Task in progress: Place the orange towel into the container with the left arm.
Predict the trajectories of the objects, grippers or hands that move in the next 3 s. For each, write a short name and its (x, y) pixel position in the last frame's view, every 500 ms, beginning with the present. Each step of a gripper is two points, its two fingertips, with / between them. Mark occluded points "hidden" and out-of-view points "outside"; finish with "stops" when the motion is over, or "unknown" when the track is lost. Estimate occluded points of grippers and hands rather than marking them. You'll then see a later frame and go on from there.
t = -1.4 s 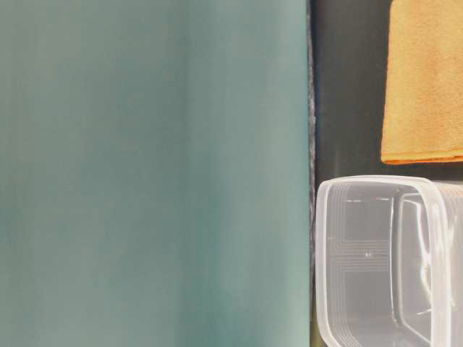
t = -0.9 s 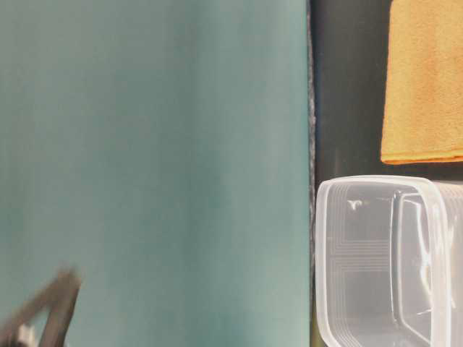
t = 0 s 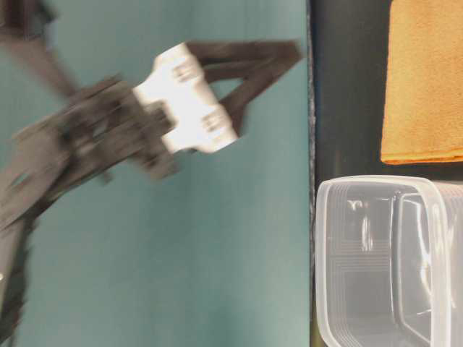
orange towel: (425, 81) (425, 81) (429, 79) (238, 128) (302, 266) (370, 265) (415, 266)
robot gripper: (301, 55)/(297, 46) (435, 66)/(432, 46) (459, 50)/(454, 43) (216, 130)/(210, 125) (265, 278)/(258, 273) (336, 276)/(328, 270) (368, 293)/(331, 267)

